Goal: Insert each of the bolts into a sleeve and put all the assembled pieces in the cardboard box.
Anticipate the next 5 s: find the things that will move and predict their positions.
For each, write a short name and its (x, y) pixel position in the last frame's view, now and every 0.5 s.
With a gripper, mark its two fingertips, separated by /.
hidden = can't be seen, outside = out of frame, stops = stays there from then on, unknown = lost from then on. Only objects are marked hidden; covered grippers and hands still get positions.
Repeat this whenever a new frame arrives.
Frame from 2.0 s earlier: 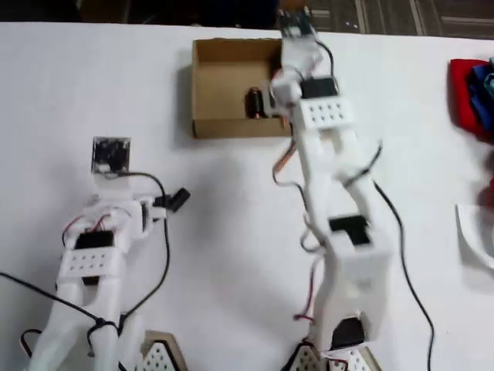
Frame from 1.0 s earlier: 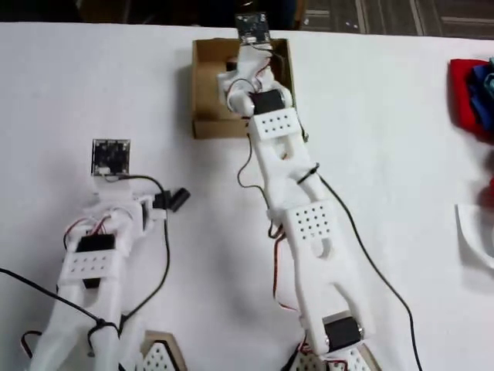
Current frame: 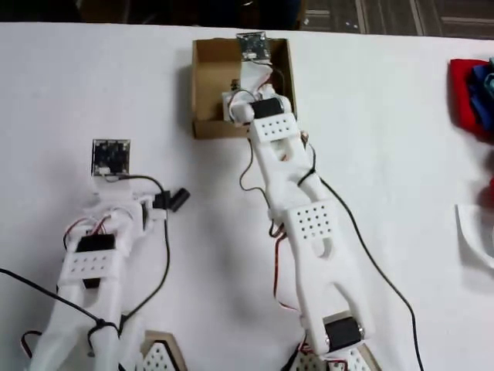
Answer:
black sleeve: (178, 199) (178, 199) (178, 199) (178, 199) (178, 199) (178, 199) hidden (188, 199) (247, 183) hidden hidden
left gripper: (123, 206)/(172, 201) (123, 206)/(172, 201) (93, 209)/(137, 194) (55, 213)/(93, 185) (29, 221)/(56, 182) (25, 223)/(47, 179) (25, 223)/(41, 174) (26, 222)/(43, 174) (31, 218)/(51, 173) (86, 193)/(131, 182) (150, 184)/(194, 187)
right gripper: (232, 95)/(245, 92) (233, 96)/(249, 92) (213, 109)/(230, 102) (188, 124)/(206, 116) (171, 168)/(190, 157) (164, 198)/(184, 187) (166, 200)/(185, 205) (179, 201)/(195, 203) (237, 185)/(254, 182) (303, 202)/(316, 199) (320, 209)/(333, 206)

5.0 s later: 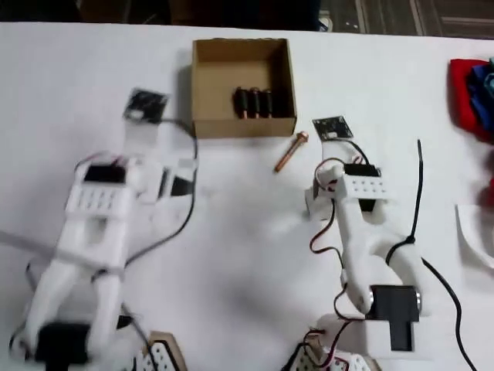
copper bolt: (292, 151) (292, 151) (292, 151) (292, 151) (292, 151) (291, 151) (289, 151) (287, 151) hidden hidden (229, 219)
left gripper: (150, 184)/(194, 187) (192, 162)/(232, 172) (220, 151)/(255, 165) (225, 153)/(258, 169) (249, 158)/(276, 174) (273, 159)/(293, 172) (278, 156)/(287, 163) (273, 159)/(281, 165) (251, 182)/(258, 188) (224, 213)/(231, 218) (227, 213)/(249, 232)
right gripper: (320, 209)/(333, 206) (318, 214)/(331, 212) (317, 217)/(330, 215) (323, 214)/(336, 212) (349, 214)/(362, 215) (365, 226)/(379, 228) (364, 234)/(377, 236) (364, 234)/(377, 236) (364, 234)/(377, 236) (357, 231)/(370, 232) (347, 230)/(360, 230)

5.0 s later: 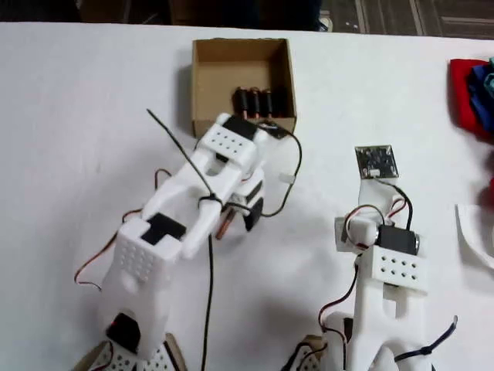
black sleeve: hidden hidden hidden (340, 212) (300, 191) (285, 184) (286, 177) (286, 178) (286, 180) hidden hidden
copper bolt: (229, 219) (233, 215) (228, 182) (228, 150) (244, 128) (250, 128) (270, 127) (280, 141) (278, 149) (287, 156) (286, 161)
left gripper: (227, 213)/(249, 232) (234, 207)/(243, 214) (227, 171)/(236, 177) (224, 140)/(235, 143) (238, 126)/(253, 130) (243, 125)/(258, 130) (263, 122)/(279, 128) (273, 134)/(289, 140) (271, 143)/(287, 149) (279, 151)/(295, 157) (273, 156)/(290, 163)
right gripper: (347, 230)/(360, 230) (347, 230)/(360, 230) (344, 224)/(358, 223) (332, 214)/(348, 212) (290, 193)/(307, 188) (275, 184)/(293, 179) (277, 176)/(295, 173) (278, 177)/(295, 174) (277, 178)/(294, 174) (281, 174)/(299, 170) (282, 174)/(299, 171)

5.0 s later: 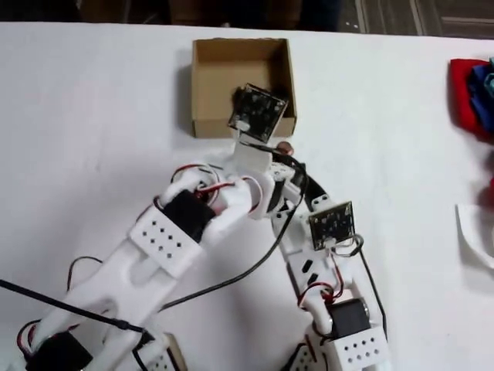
black sleeve: hidden (306, 174) (299, 161) (278, 66) (228, 65) (218, 92) (218, 95) (217, 95) (214, 99) (208, 103) (206, 104)
copper bolt: (285, 160) (299, 171) (299, 162) (278, 67) (229, 66) (218, 93) (218, 97) (217, 97) (215, 100) (209, 104) (208, 105)
left gripper: (278, 156)/(295, 164) (204, 151)/(225, 158) (131, 186)/(147, 187) (128, 213)/(142, 215) (129, 215)/(143, 216) (129, 215)/(143, 216) (129, 215)/(143, 216) (129, 215)/(143, 216) (129, 215)/(143, 216) (128, 212)/(142, 214) (115, 229)/(130, 231)
right gripper: (281, 175)/(299, 171) (291, 172)/(309, 168) (289, 157)/(307, 153) (269, 66)/(286, 63) (222, 65)/(235, 62) (212, 92)/(225, 89) (211, 96)/(225, 93) (211, 96)/(225, 93) (213, 93)/(232, 90) (242, 78)/(262, 75) (297, 99)/(318, 97)

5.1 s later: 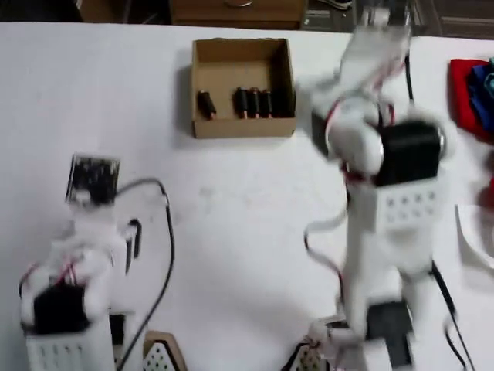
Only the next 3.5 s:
left gripper: (111, 236)/(126, 238) (124, 256)/(138, 258) (127, 263)/(140, 265) stops
right gripper: (315, 108)/(336, 107) (322, 221)/(338, 221) (315, 265)/(329, 265) (316, 261)/(330, 260) stops

